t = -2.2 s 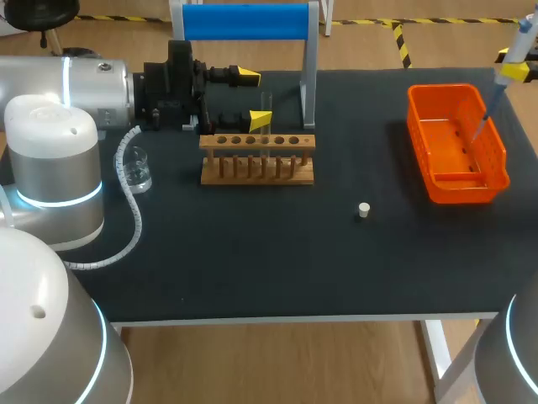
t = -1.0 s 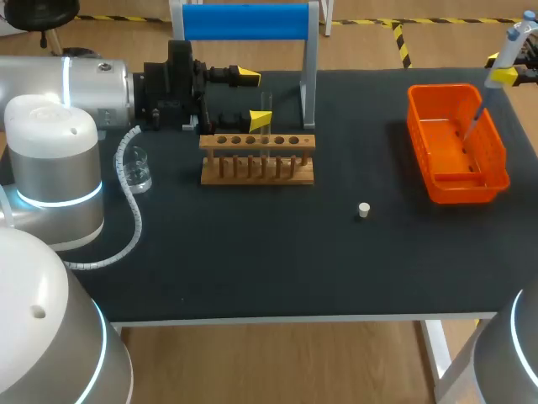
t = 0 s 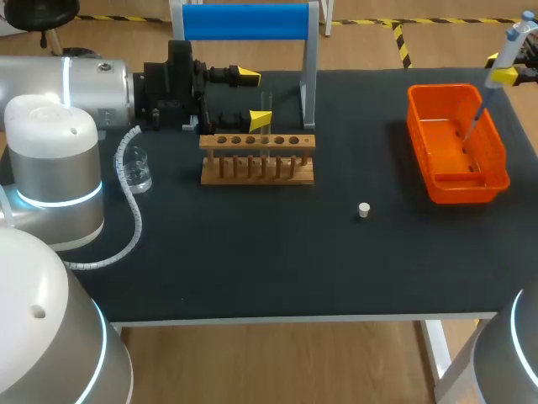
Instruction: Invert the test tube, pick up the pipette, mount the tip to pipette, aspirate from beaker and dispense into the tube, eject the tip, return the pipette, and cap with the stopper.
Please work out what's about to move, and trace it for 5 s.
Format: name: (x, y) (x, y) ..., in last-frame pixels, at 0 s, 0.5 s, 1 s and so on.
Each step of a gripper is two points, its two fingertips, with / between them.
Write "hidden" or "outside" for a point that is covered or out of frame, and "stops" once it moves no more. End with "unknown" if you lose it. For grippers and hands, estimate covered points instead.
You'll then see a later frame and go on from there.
robot's left gripper: (261, 79)/(271, 112) (270, 74)/(281, 107) (311, 55)/(324, 85) (355, 33)/(368, 62) (397, 22)/(412, 49) (414, 22)/(430, 49) (417, 27)/(427, 44) (422, 35)/(422, 35) (444, 21)/(444, 21) (469, 13)/(469, 13) (491, 12)/(491, 12)

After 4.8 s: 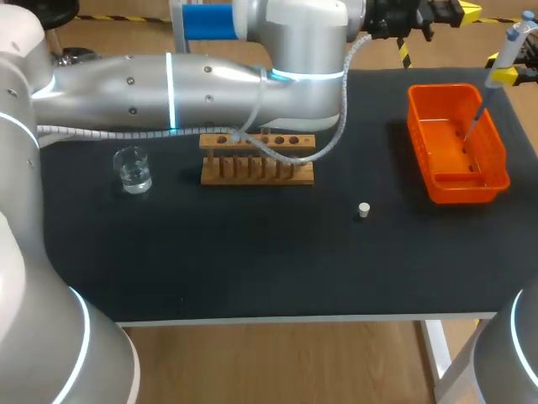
translucent pipette tip: (470, 130) (470, 130) (470, 130) (470, 130) (471, 131) (471, 133) (474, 134) (474, 134) (467, 148) (463, 156) (462, 156)
robot's left gripper: (482, 11)/(482, 11) (502, 13)/(502, 13) (519, 18)/(519, 18) (522, 20)/(522, 20) (520, 22)/(520, 22) (516, 26)/(516, 26) (513, 30)/(513, 30) (512, 33)/(512, 33) (512, 37)/(512, 37) (510, 25)/(510, 25) outside/(504, 15)

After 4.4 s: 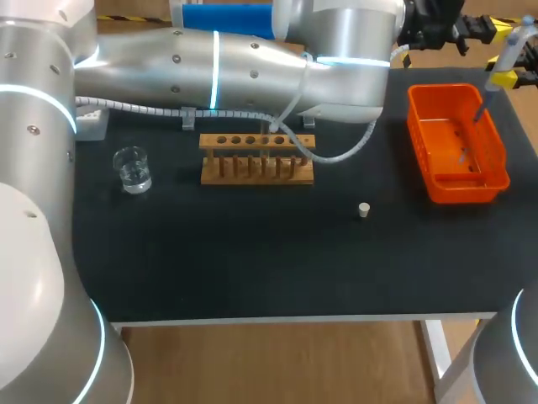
white and blue pipette: (504, 66) (505, 64) (505, 63) (505, 62) (505, 62) (505, 62) (505, 62) (505, 62) (505, 62) (503, 65) (479, 74)
robot's left gripper: (512, 29)/(512, 29) (498, 1)/(506, 14) outside/(483, 19) (430, 1)/(439, 31) (378, 35)/(388, 65) (332, 59)/(344, 88) (308, 68)/(321, 97) (303, 70)/(317, 99) stops
robot's right gripper: (489, 77)/(484, 68) (490, 73)/(485, 65) (490, 73)/(485, 65) (490, 73)/(485, 65) (490, 73)/(485, 65) (490, 73)/(485, 65) (490, 73)/(485, 65) (490, 73)/(485, 65) (490, 73)/(485, 65) (490, 74)/(485, 65) (472, 88)/(466, 80)

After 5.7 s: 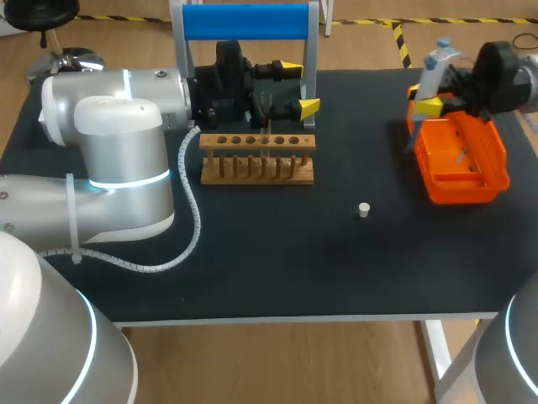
white and blue pipette: (429, 90) (385, 98) (355, 107) (329, 110) (316, 106) (306, 101) stops
robot's left gripper: (304, 71)/(319, 100) (304, 71)/(319, 100) (304, 71)/(319, 100) (304, 71)/(319, 100) (304, 71)/(319, 100) (304, 71)/(319, 100) (309, 80)/(314, 91) stops
robot's right gripper: (411, 106)/(406, 97) (369, 113)/(364, 104) (339, 122)/(334, 114) (314, 125)/(309, 117) (297, 118)/(292, 110) (289, 116)/(285, 107) (288, 113)/(284, 104) (289, 115)/(283, 100) (326, 115)/(315, 85) (355, 84)/(353, 56) (320, 53)/(325, 28)

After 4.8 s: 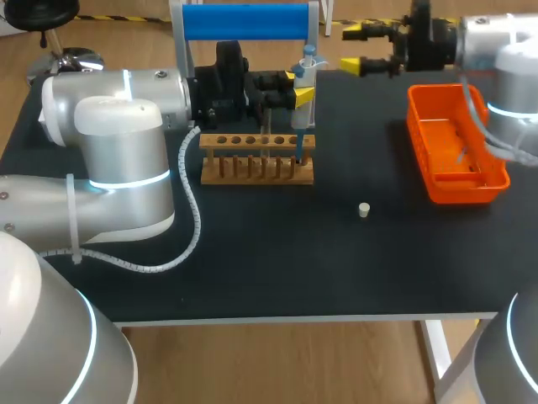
white and blue pipette: (304, 98) (304, 98) (304, 98) (304, 98) (304, 98) (304, 98) (300, 98) (279, 91) (245, 77) (212, 62) (199, 52)
robot's left gripper: (309, 82)/(313, 89) (309, 82)/(313, 89) (309, 82)/(313, 89) (309, 82)/(313, 89) (309, 82)/(313, 89) (309, 82)/(313, 89) (309, 82)/(313, 89) (278, 76)/(284, 83) (225, 66)/(232, 72) (204, 47)/(211, 52) (196, 28)/(205, 33)
robot's right gripper: (335, 61)/(337, 36) (304, 46)/(311, 22) (292, 43)/(301, 18) (284, 44)/(294, 19) (279, 41)/(288, 16) stops

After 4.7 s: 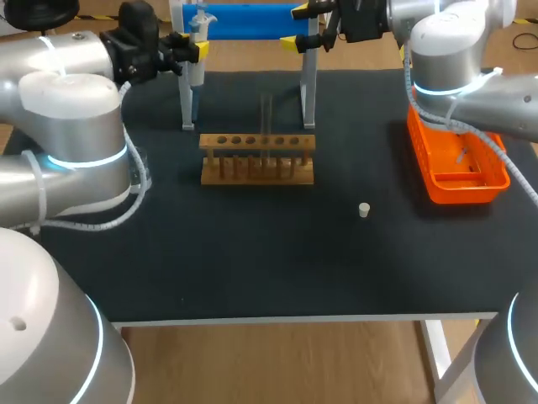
white and blue pipette: (198, 56) (200, 48) (201, 40) (204, 32) (207, 24) (209, 22) hidden hidden hidden hidden hidden
robot's left gripper: (199, 39)/(207, 44) (198, 25)/(206, 29) (198, 18)/(208, 21) (202, 14)/(212, 16) (204, 14)/(214, 16) (203, 12)/(214, 14) (204, 12)/(214, 14) (204, 16)/(215, 17) (205, 20)/(215, 21) (198, 20)/(225, 22) (198, 16)/(237, 19)

